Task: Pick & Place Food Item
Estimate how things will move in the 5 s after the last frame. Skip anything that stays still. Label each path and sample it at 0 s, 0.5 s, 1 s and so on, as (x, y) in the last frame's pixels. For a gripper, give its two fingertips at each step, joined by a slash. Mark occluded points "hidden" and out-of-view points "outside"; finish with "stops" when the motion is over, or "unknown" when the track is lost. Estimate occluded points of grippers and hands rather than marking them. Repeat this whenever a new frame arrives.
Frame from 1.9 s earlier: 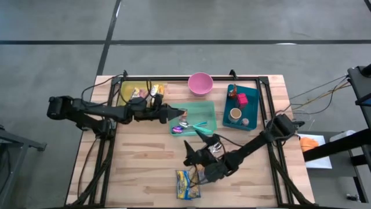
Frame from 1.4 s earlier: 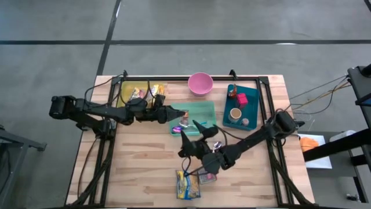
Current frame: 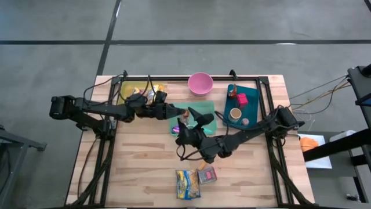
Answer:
glass shaker with copper lid: (185, 116) (185, 112) (185, 112) (186, 113) (189, 112) (186, 117) (201, 110) (220, 108) (239, 108) (250, 108) (247, 111)
robot's left gripper: (187, 111)/(185, 112) (187, 110)/(185, 110) (187, 110)/(185, 110) (187, 111)/(185, 112) (187, 111)/(185, 111) (185, 107)/(183, 109) (183, 106)/(183, 108) (175, 114)/(178, 119) (171, 115)/(174, 120) stops
robot's right gripper: (179, 118)/(189, 108) (182, 114)/(188, 109) (183, 114)/(188, 109) (182, 116)/(187, 111) (186, 115)/(191, 110) (184, 119)/(188, 112) (196, 117)/(200, 110) (226, 102)/(231, 98) (246, 100)/(252, 98) (246, 111)/(251, 109) (241, 114)/(247, 113)

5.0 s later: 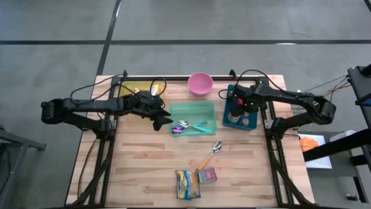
robot's right gripper: (241, 114)/(247, 113) (241, 113)/(246, 112) (241, 111)/(247, 110) (247, 106)/(252, 106) (245, 107)/(250, 106) (244, 105)/(249, 104) (245, 105)/(251, 105) (244, 106)/(251, 105) (246, 105)/(253, 104) (244, 113)/(250, 110) (236, 131)/(239, 124)

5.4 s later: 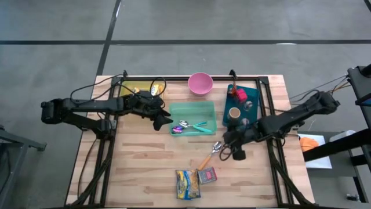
orange-handled spoon: (210, 155) (210, 155) (210, 155) (210, 155) (210, 155) (210, 155) (209, 151) (207, 141) (200, 125) (193, 116) (196, 118)
robot's right gripper: (224, 146)/(223, 137) (217, 154)/(213, 146) (217, 160)/(212, 153) (213, 159)/(208, 152) (214, 161)/(209, 154) (212, 158)/(211, 157) (211, 156)/(210, 156) (210, 149)/(210, 148) (203, 127)/(203, 126) (194, 118)/(194, 117) (195, 122)/(195, 121)

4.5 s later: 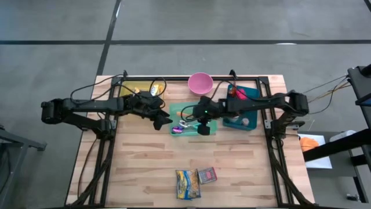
orange-handled spoon: (193, 116) (196, 118) (196, 122) stops
robot's left gripper: (169, 116)/(172, 122) (169, 116)/(172, 122) (169, 116)/(172, 122) (169, 116)/(172, 122) (169, 116)/(172, 122) (170, 116)/(173, 122) (170, 114)/(173, 120) (171, 122)/(173, 129) (173, 149)/(173, 155) (175, 166)/(179, 170) (176, 170)/(181, 174)
robot's right gripper: (194, 118)/(194, 117) (195, 122)/(195, 121) (197, 125)/(197, 125) (197, 127)/(197, 126) (196, 130)/(197, 125) (196, 131)/(197, 122) (200, 133)/(201, 122) (205, 161)/(205, 149) (209, 161)/(212, 148) (210, 160)/(213, 147) (210, 164)/(212, 151)

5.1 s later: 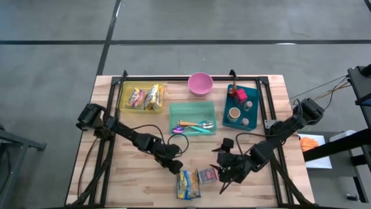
blue and yellow snack bag: (188, 184) (188, 184) (188, 184) (189, 184) (188, 182) (182, 165) (173, 148) (160, 123) (145, 99) (142, 99) (140, 98)
robot's left gripper: (174, 169)/(180, 174) (176, 169)/(182, 173) (176, 172)/(181, 177) (178, 174)/(179, 175) (177, 177)/(177, 177) (173, 162)/(173, 162) (166, 150)/(166, 150) (152, 124)/(152, 124) (137, 98)/(137, 98) (133, 93)/(133, 93) (138, 94)/(138, 94)

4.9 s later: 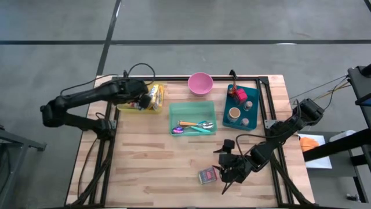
small grey and pink box: (207, 175) (207, 175) (207, 175) (207, 175) (207, 175) (207, 175) (207, 175) (207, 175) (207, 175) (204, 176) (196, 176)
robot's left gripper: (136, 93)/(136, 93) (145, 98)/(145, 98) (146, 102)/(146, 102) (145, 104)/(147, 105) (143, 104)/(150, 108) (143, 103)/(151, 108) (160, 121)/(165, 129) (168, 140)/(171, 149) (175, 152)/(177, 163) (176, 154)/(178, 165) (172, 157)/(173, 168)
robot's right gripper: (212, 165)/(214, 152) (212, 163)/(213, 151) (212, 163)/(213, 151) (212, 164)/(213, 151) (212, 164)/(213, 152) (213, 167)/(213, 154) (217, 176)/(216, 164) (219, 176)/(219, 169) (220, 176)/(220, 172) (218, 181)/(217, 176) (208, 177)/(208, 173)

